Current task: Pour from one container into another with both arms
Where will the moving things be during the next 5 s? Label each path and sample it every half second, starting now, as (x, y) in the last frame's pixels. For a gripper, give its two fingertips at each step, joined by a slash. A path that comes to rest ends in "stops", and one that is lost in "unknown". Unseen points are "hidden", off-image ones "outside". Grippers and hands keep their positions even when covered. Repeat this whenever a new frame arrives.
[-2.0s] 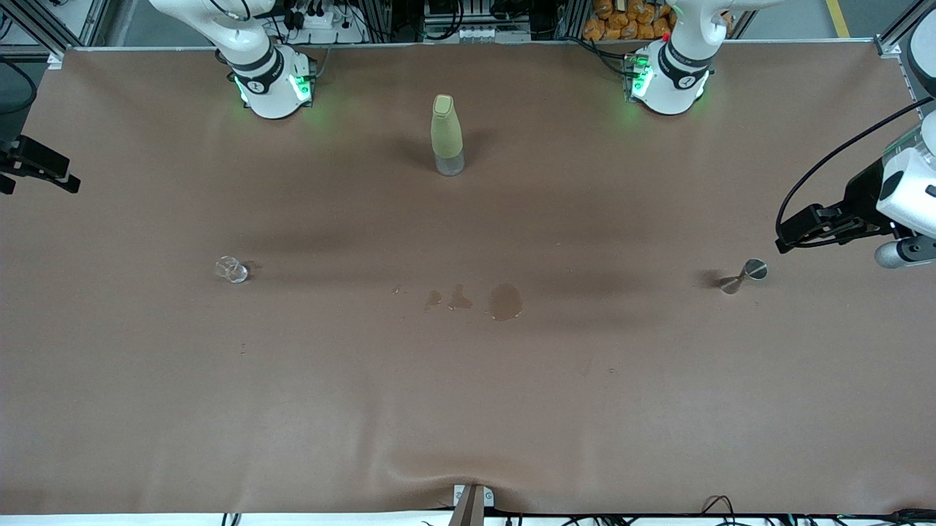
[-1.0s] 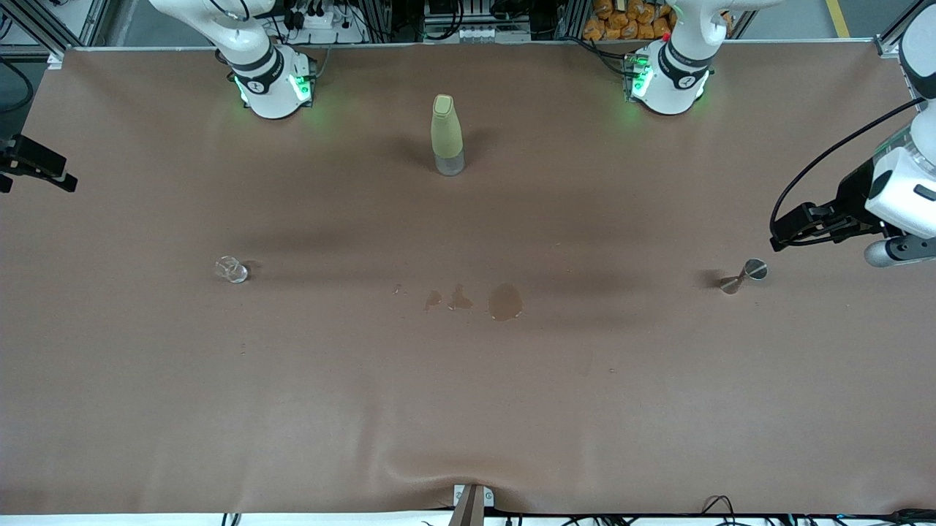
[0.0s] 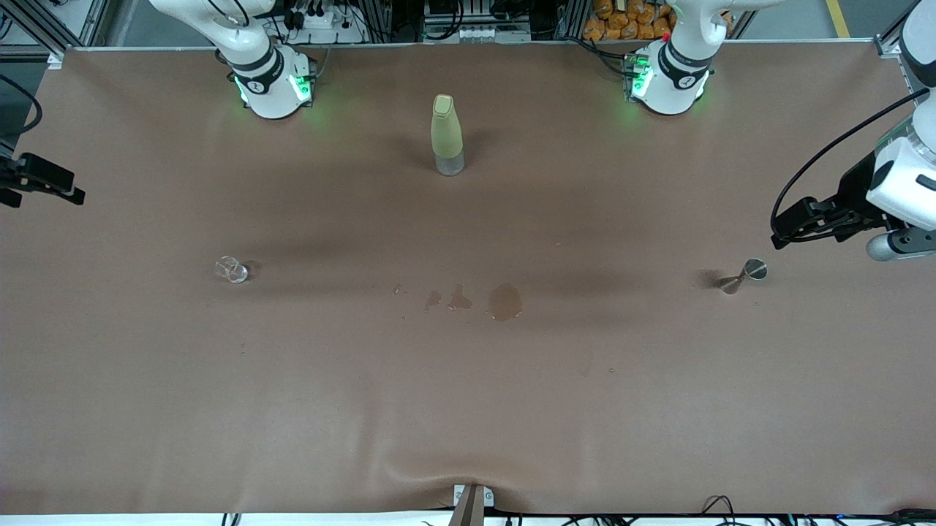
robot's left gripper: (776, 245)/(832, 237) (770, 241)/(827, 234) (770, 239)/(826, 233) (771, 238)/(828, 232) (771, 237)/(828, 231) (771, 237)/(828, 231) (772, 236)/(830, 231) (803, 233)/(857, 247) (816, 247)/(851, 281) (819, 252)/(838, 295) (795, 255)/(804, 297)
robot's right gripper: (22, 202)/(81, 200) (27, 223)/(84, 215) (46, 243)/(86, 216) (109, 277)/(129, 238) (175, 288)/(185, 249) (197, 287)/(205, 249) (209, 291)/(217, 254) (222, 294)/(230, 257) (228, 294)/(234, 257) stops

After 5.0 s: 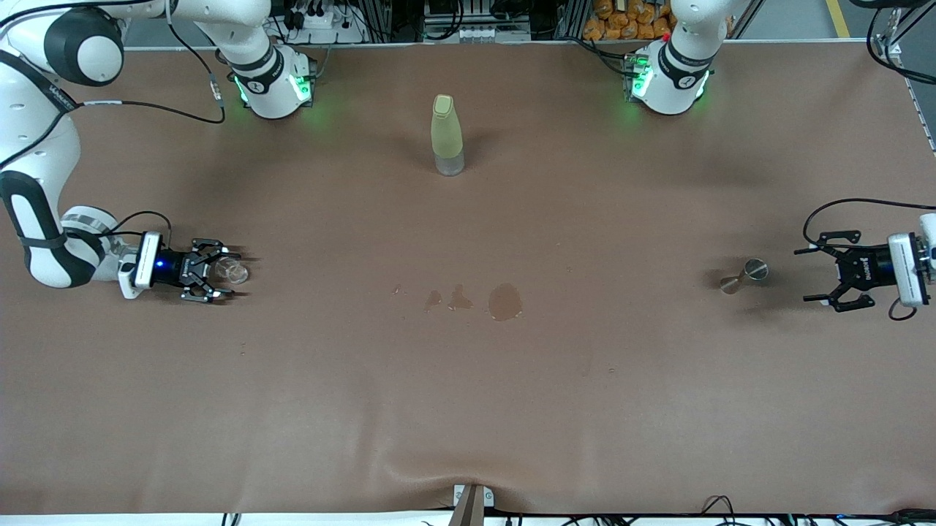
small clear glass: (231, 269) (231, 269) (231, 269) (231, 269) (231, 269) (229, 273) (235, 292) (244, 304) (253, 316) (263, 323) (305, 322)
metal jigger: (744, 276) (744, 276) (744, 276) (744, 276) (744, 276) (744, 276) (744, 276) (746, 279) (747, 282) (733, 295) (681, 311)
robot's left gripper: (795, 255)/(805, 297) (773, 258)/(781, 298) (752, 260)/(758, 298) (739, 262)/(745, 297) (736, 266)/(740, 294) (732, 266)/(736, 292) (732, 268)/(736, 290) (732, 272)/(735, 287) (735, 278)/(736, 286) (726, 290)/(727, 299) (672, 313)/(673, 323)
robot's right gripper: (232, 291)/(238, 258) (234, 288)/(240, 256) (235, 286)/(241, 255) (235, 284)/(240, 258) (236, 280)/(240, 261) (234, 283)/(238, 264) (240, 302)/(244, 281) (257, 326)/(260, 304) (257, 336)/(261, 310) (278, 340)/(281, 313) (312, 341)/(316, 313)

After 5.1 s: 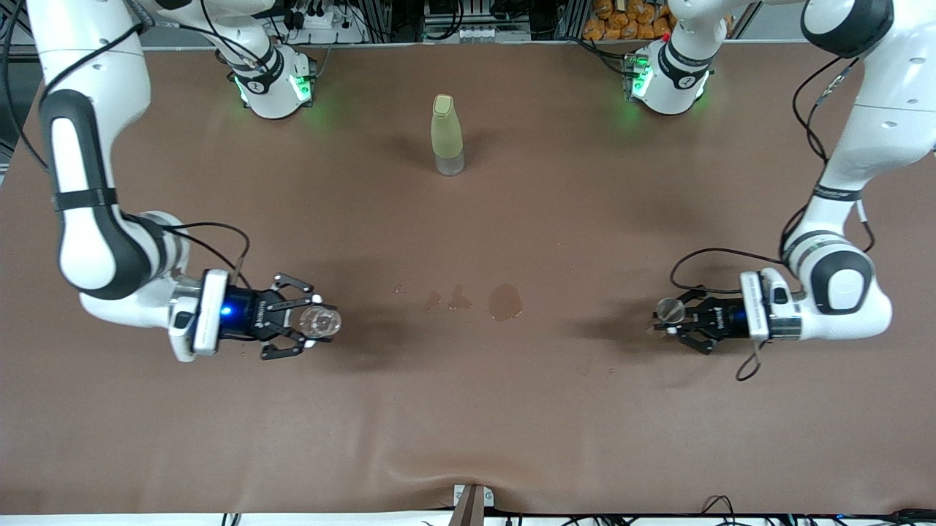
small clear glass: (320, 321) (331, 297) (351, 274) (388, 257) (412, 248) (427, 243) (440, 240) (446, 248) (452, 256) (454, 262) (452, 264)
metal jigger: (664, 316) (587, 318) (515, 305) (466, 290) (448, 286) (446, 289) stops
robot's left gripper: (655, 316)/(656, 326) (579, 322)/(580, 332) (506, 310)/(506, 319) (454, 288)/(455, 297) (441, 290)/(441, 299) (439, 293)/(440, 302) (439, 294)/(439, 303) (436, 292)/(437, 301) (437, 293)/(438, 302) stops
robot's right gripper: (332, 339)/(336, 311) (347, 313)/(350, 285) (359, 293)/(364, 264) (406, 274)/(412, 246) (429, 259)/(434, 232) (433, 258)/(439, 232) (450, 257)/(457, 231) (449, 280)/(457, 257) (461, 280)/(469, 259) stops

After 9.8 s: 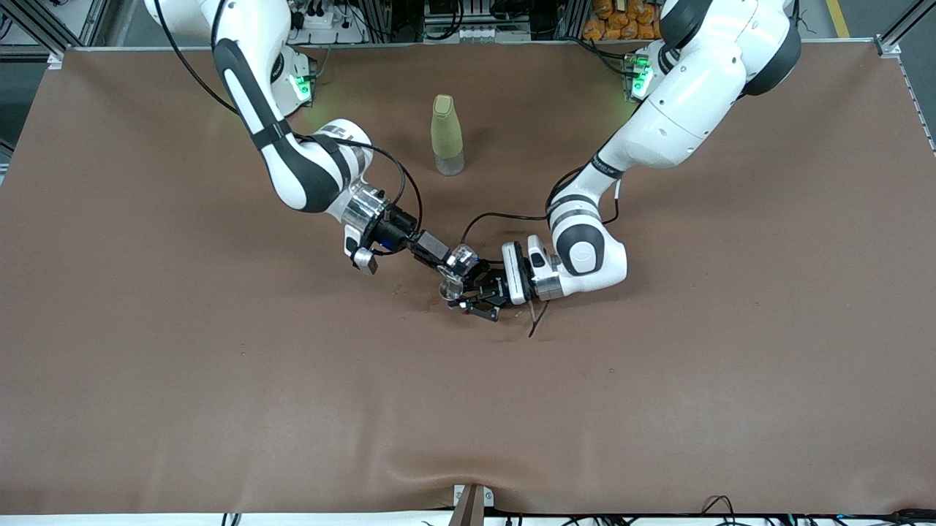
small clear glass: (459, 264) (459, 265) (459, 266) (459, 267) (457, 268) (456, 269) (456, 269) (418, 288) (318, 295) (240, 297) (203, 290)
metal jigger: (452, 294) (452, 294) (452, 294) (454, 295) (457, 297) (459, 300) (485, 317) (544, 334) (632, 328) (702, 315) (724, 305)
robot's left gripper: (447, 295)/(449, 304) (447, 295)/(449, 303) (448, 295)/(449, 303) (448, 295)/(449, 303) (448, 296)/(450, 305) (454, 303)/(455, 312) (478, 321)/(480, 330) (537, 342)/(541, 351) (624, 335)/(628, 344) (692, 319)/(696, 328) (714, 306)/(718, 315)
robot's right gripper: (466, 277)/(469, 273) (467, 277)/(469, 274) (467, 277)/(468, 276) (467, 277)/(467, 277) (466, 278)/(466, 278) (465, 280)/(465, 280) (465, 280)/(465, 280) (427, 302)/(433, 294) (322, 316)/(325, 299) (252, 307)/(254, 286) (211, 302)/(214, 281)

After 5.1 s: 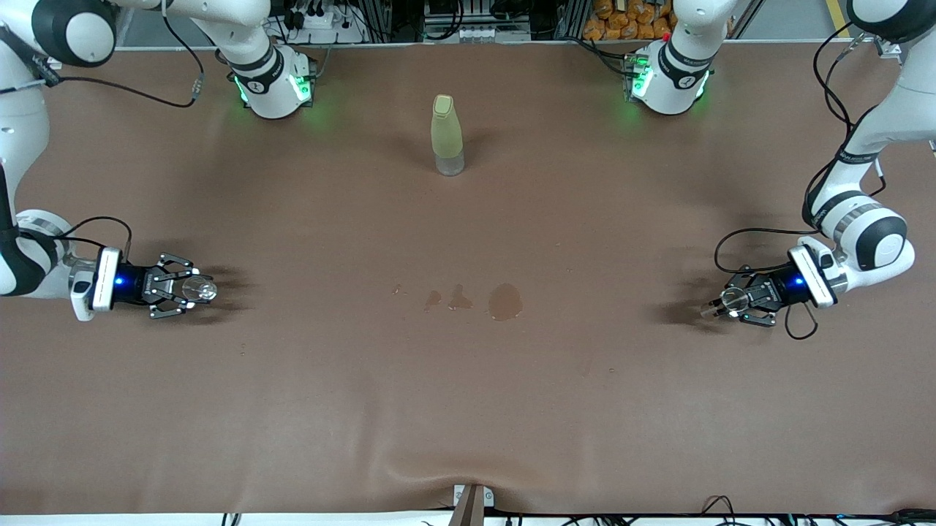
robot's left gripper: (713, 305)/(717, 314) (706, 299)/(709, 307) (708, 297)/(711, 306) (708, 296)/(713, 308) (708, 285)/(721, 317) (748, 281)/(762, 321) (826, 280)/(848, 322) (840, 282)/(878, 319) (838, 275)/(891, 288) (834, 284)/(885, 274) (806, 283)/(856, 269)
robot's right gripper: (209, 301)/(212, 280) (212, 299)/(215, 279) (208, 304)/(212, 274) (196, 310)/(198, 271) (171, 319)/(169, 275) (152, 313)/(155, 269) (115, 291)/(141, 257) (54, 254)/(105, 233) (14, 182)/(74, 176) outside/(58, 162) outside/(56, 166)

